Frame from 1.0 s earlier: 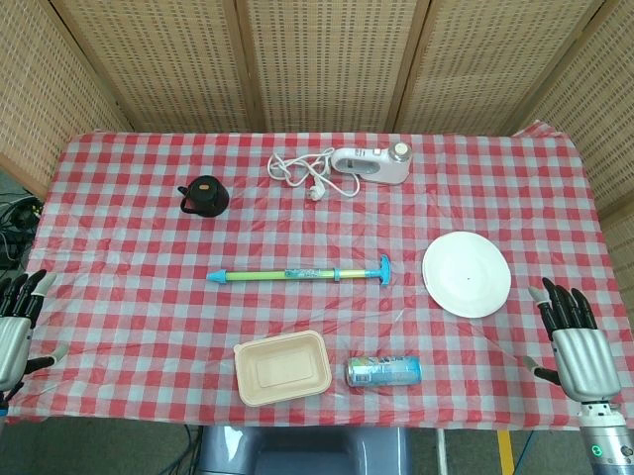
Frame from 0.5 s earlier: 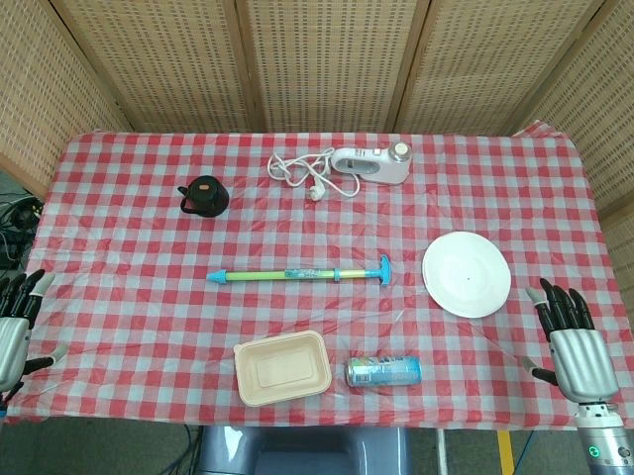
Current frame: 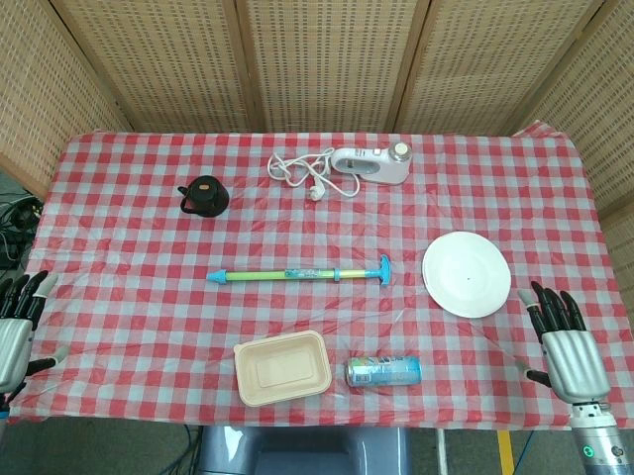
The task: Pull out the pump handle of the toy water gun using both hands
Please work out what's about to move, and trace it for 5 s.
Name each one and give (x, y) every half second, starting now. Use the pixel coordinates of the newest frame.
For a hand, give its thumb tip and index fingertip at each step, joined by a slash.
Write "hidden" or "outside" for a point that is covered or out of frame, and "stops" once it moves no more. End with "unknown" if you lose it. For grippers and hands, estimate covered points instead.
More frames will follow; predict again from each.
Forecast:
green and blue toy water gun: (299, 274) (299, 274) (299, 274) (299, 274) (299, 274) (299, 274) (299, 278) (295, 285) (282, 273) (269, 261) (259, 258)
left robot hand: (67, 349)/(56, 276) (68, 342)/(52, 271) (64, 336)/(46, 264) (66, 334)/(50, 264) (67, 334)/(52, 264) (67, 333)/(52, 264) (68, 333)/(52, 263) (68, 331)/(52, 260) (66, 318)/(52, 243) (107, 272)/(101, 202) (154, 262)/(160, 217)
right robot hand: (517, 363)/(520, 291) (477, 336)/(470, 273) (396, 315)/(381, 274) (369, 300)/(357, 267) (369, 292)/(355, 256) (372, 286)/(361, 258) (373, 284)/(363, 261) (371, 284)/(362, 262) (366, 278)/(357, 251) (354, 265)/(345, 240) (343, 262)/(332, 237)

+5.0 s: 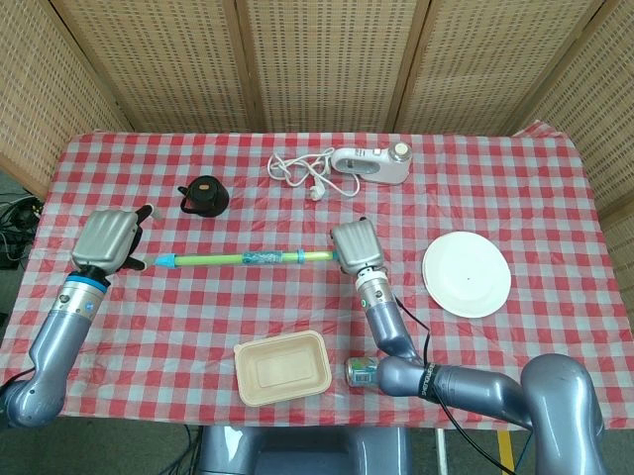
green and blue toy water gun: (259, 258) (253, 256) (252, 255) (253, 255) (251, 255) (250, 252) (252, 248) (261, 246) (282, 249) stops
left robot hand: (154, 262)/(160, 217) (171, 267)/(177, 232) (182, 270)/(186, 244) (183, 268)/(185, 248) (173, 266)/(174, 248) (149, 270)/(147, 253) (137, 270)/(134, 253) (138, 268)/(136, 252) (145, 278)/(149, 224) (149, 286)/(151, 221) (129, 303)/(123, 235)
right robot hand: (343, 262)/(332, 237) (338, 260)/(327, 236) (337, 260)/(326, 236) (338, 261)/(327, 237) (348, 258)/(338, 234) (371, 249)/(363, 224) (387, 243)/(381, 217) (403, 241)/(397, 214) (412, 252)/(407, 207) (420, 265)/(416, 210) (426, 287)/(418, 220)

